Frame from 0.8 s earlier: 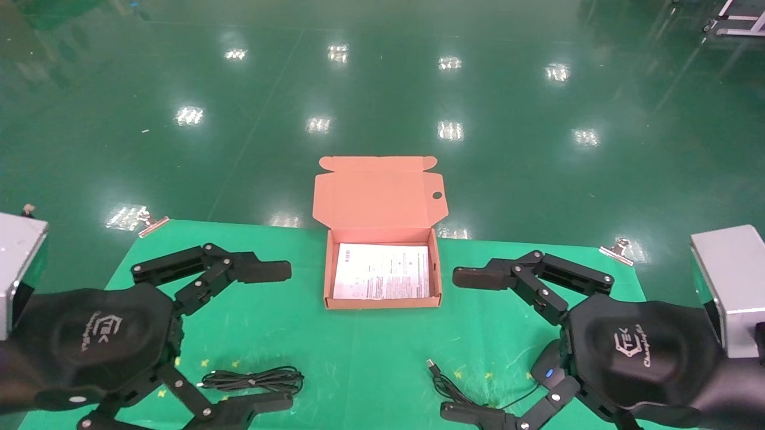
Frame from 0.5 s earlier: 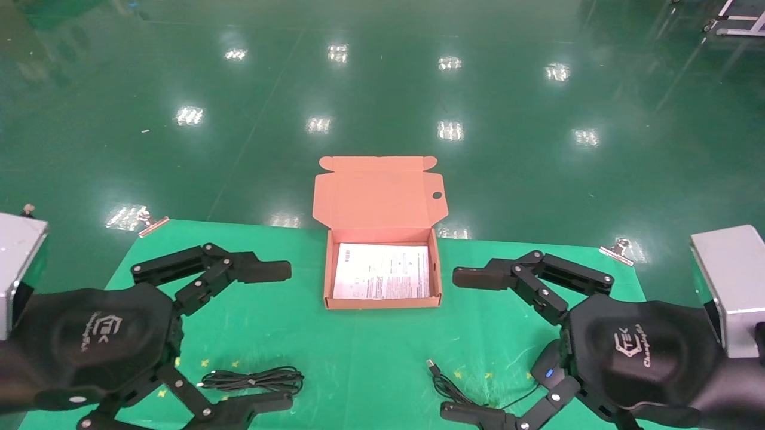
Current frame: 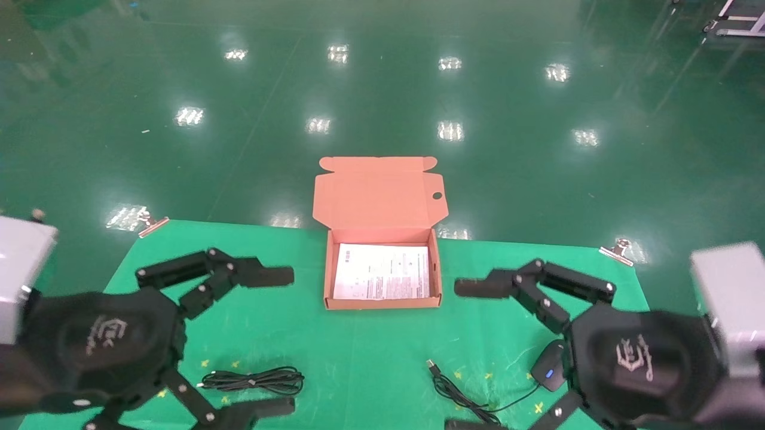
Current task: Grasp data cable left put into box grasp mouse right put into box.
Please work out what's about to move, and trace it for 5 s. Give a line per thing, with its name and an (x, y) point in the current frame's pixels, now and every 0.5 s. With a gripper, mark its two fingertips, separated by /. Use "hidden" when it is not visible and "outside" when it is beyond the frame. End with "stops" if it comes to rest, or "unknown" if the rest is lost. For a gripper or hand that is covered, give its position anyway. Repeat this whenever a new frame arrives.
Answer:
black coiled data cable: (251, 381) (251, 381) (251, 381) (251, 381) (251, 381) (251, 381) (251, 381) (249, 374) (246, 365) (243, 355) (257, 269)
black wired mouse: (551, 364) (551, 364) (551, 364) (551, 364) (551, 364) (551, 364) (551, 364) (550, 364) (550, 363) (549, 362) (478, 291)
robot's left gripper: (284, 409)/(288, 307) outside/(286, 377) outside/(244, 392) outside/(237, 379) (241, 418)/(241, 370) (245, 412)/(243, 366) (246, 410)/(244, 367) (247, 404)/(246, 373) (248, 395)/(247, 383) (241, 368)/(241, 362) (248, 267)/(248, 261)
robot's right gripper: (464, 423)/(465, 322) outside/(472, 369) (537, 426)/(504, 368) (526, 429)/(502, 375) outside/(483, 382) outside/(475, 384) outside/(473, 386) outside/(473, 392) (475, 420)/(473, 402) (485, 380)/(485, 376) (482, 198)/(483, 195)

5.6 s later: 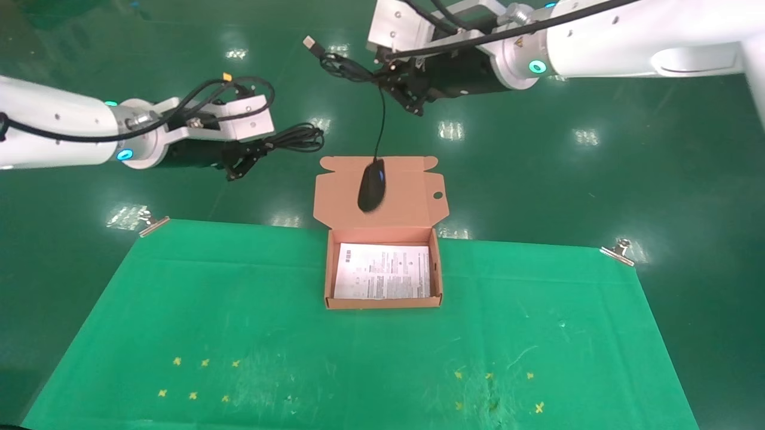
black coiled data cable: (277, 142) (251, 171) (225, 183) (225, 183) (225, 183) (242, 193) (320, 237) (368, 250) (390, 257) (390, 281) (390, 291)
black wired mouse: (373, 185) (392, 191) (360, 251) (351, 261) (361, 268) stops
robot's left gripper: (263, 163)/(262, 157) (227, 184)/(226, 178) (207, 194)/(206, 188) (207, 194)/(205, 188) (207, 194)/(205, 188) (229, 208)/(228, 203) (312, 240)/(311, 235) (362, 253)/(362, 248) (381, 265)/(381, 259) (381, 259)/(380, 249) (370, 183)/(366, 157)
robot's right gripper: (381, 92)/(382, 89) (370, 119)/(370, 117) (346, 178)/(347, 176) (369, 223)/(370, 220) (379, 239)/(380, 237) (378, 244)/(379, 240) (416, 219)/(422, 206) (467, 202)/(483, 170) (482, 194)/(503, 149) (483, 188)/(506, 141) (498, 140)/(521, 88)

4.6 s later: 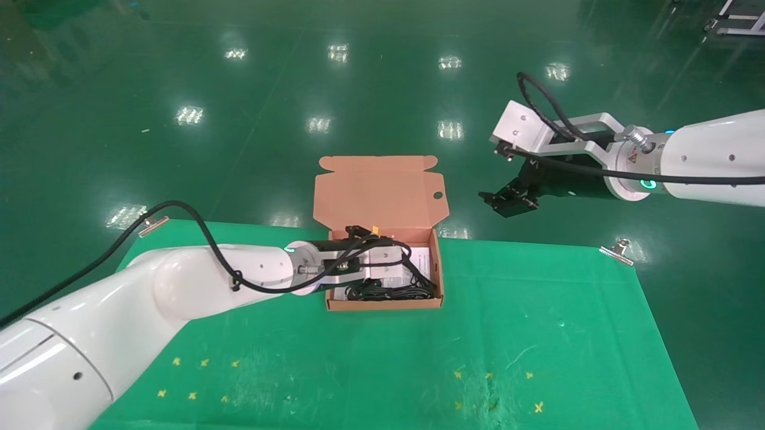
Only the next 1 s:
robot's left gripper: (379, 247)/(379, 234) (368, 181)/(362, 152) (366, 226)/(349, 186)
robot's right gripper: (485, 178)/(508, 131) (497, 145)/(520, 94) (465, 220)/(486, 174)

